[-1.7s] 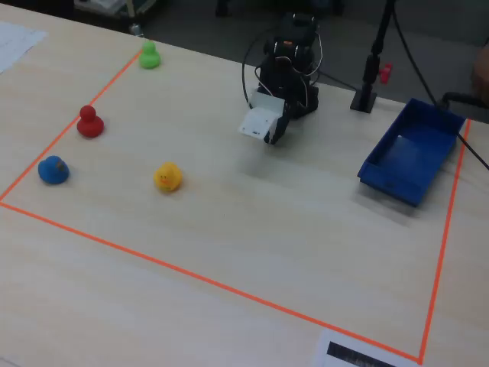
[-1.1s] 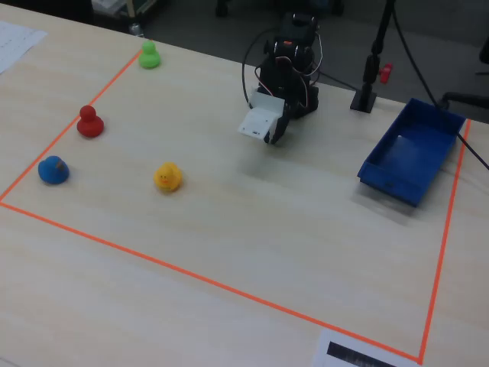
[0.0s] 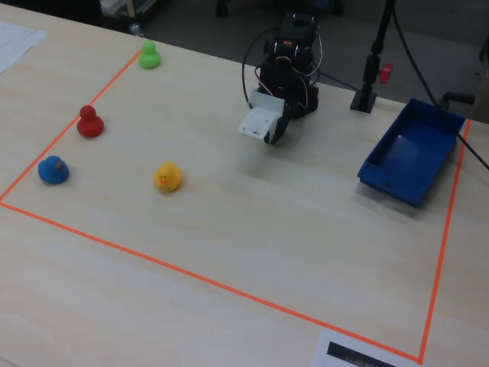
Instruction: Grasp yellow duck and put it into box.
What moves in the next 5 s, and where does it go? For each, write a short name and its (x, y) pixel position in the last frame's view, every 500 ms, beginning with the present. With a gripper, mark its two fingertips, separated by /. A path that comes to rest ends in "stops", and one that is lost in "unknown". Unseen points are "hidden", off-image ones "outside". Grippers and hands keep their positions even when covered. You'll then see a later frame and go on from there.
yellow rubber duck: (168, 177) (168, 177) (168, 177) (168, 177) (168, 177) (168, 177) (168, 177) (168, 177) (167, 176) (165, 163) (254, 129)
gripper: (268, 144)/(268, 144) (268, 144)/(268, 144) (268, 144)/(268, 144) (260, 150)/(260, 150) (212, 135)/(212, 135) (163, 155)/(174, 163) (153, 159)/(164, 172) (161, 167)/(173, 181) (151, 176)/(161, 187) (150, 169)/(152, 172) (242, 140)/(245, 141)

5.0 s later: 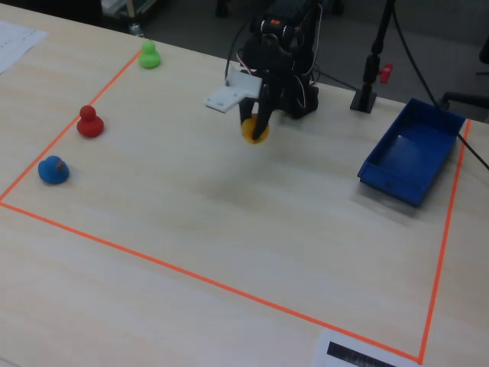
yellow rubber duck: (254, 129) hidden (389, 113) (407, 136) (403, 149) stops
gripper: (242, 140)/(245, 141) (319, 109)/(324, 110) (374, 120)/(379, 120) (408, 150)/(414, 150) (404, 160)/(425, 162) (391, 146)/(399, 146) (273, 131)/(273, 131) (273, 142)/(273, 142) stops

